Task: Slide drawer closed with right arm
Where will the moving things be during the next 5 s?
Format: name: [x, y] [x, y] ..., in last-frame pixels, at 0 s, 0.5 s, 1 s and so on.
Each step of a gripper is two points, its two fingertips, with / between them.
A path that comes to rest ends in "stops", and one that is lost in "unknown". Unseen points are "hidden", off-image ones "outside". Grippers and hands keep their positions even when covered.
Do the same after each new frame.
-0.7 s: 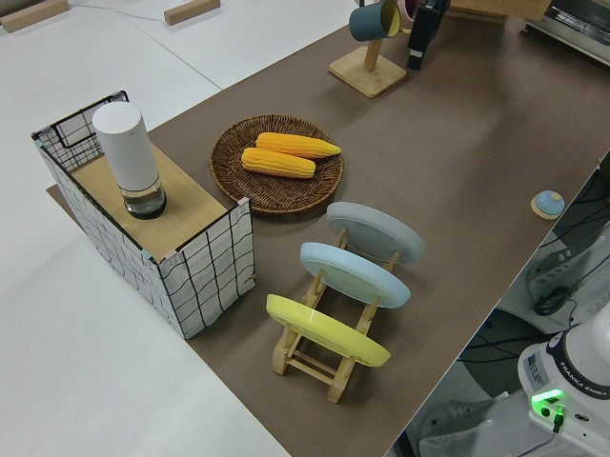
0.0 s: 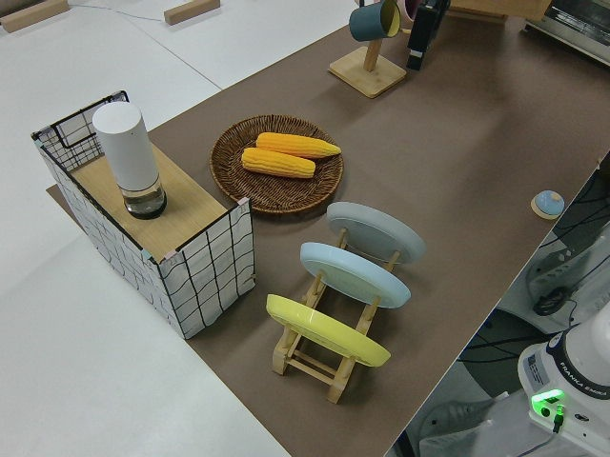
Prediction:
right gripper: outside outside outside outside outside outside [522, 10]/[526, 11] [514, 13]/[518, 14] [505, 17]/[509, 17] [496, 20]/[500, 20] outside

